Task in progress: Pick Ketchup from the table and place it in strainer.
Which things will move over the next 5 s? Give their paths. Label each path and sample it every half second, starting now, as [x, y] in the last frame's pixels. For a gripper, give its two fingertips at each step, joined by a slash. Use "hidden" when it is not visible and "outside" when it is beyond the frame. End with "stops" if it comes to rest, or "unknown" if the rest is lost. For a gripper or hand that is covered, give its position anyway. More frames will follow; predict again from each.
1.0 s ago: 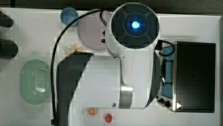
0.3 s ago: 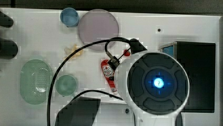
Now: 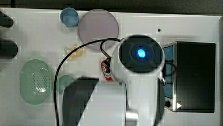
red ketchup bottle: [109, 74] [109, 74] [109, 74] [109, 74] hidden hidden hidden [82, 60] [46, 76] [32, 82] [38, 81]
gripper: [130, 84]/[112, 69] [125, 78]/[108, 72] [123, 73]/[107, 72] [119, 74]/[104, 74] [118, 76]/[104, 78] [116, 75]/[106, 76] [119, 75]/[107, 76] [93, 63]/[78, 66] [51, 78]/[36, 80] [35, 85]/[21, 86] [46, 84]/[30, 82]

